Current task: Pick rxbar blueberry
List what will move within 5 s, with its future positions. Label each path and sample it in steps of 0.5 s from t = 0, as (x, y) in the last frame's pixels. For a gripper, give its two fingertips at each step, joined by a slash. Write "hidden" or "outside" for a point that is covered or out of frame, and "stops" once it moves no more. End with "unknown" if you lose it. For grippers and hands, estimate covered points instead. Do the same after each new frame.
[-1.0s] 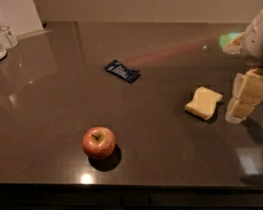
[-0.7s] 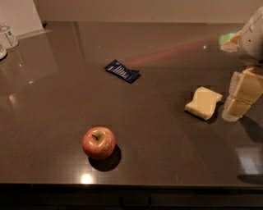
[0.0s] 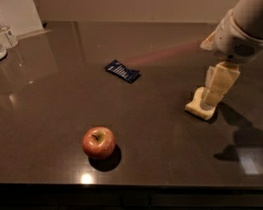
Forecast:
robot gripper: (206, 107)/(203, 46) (187, 97)/(190, 45) (171, 88)/(181, 43) (156, 83)/(168, 44) (142, 82)/(155, 46) (130, 82)/(143, 49) (120, 82)/(134, 52) (118, 84)/(131, 56) (118, 84)/(128, 60) (117, 82)/(127, 62) (121, 78)/(126, 65)

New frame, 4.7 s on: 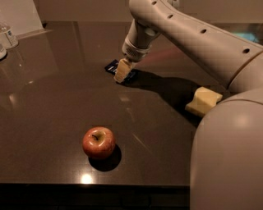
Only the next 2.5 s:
dark blue snack bar: (122, 71) (123, 70) (125, 62) (127, 51) (127, 41) (126, 34)
robot gripper: (118, 80)/(127, 63) (122, 77)/(126, 66) (126, 68)/(129, 60) (129, 58)/(132, 50) (130, 48)/(132, 41) (130, 41)/(133, 34)

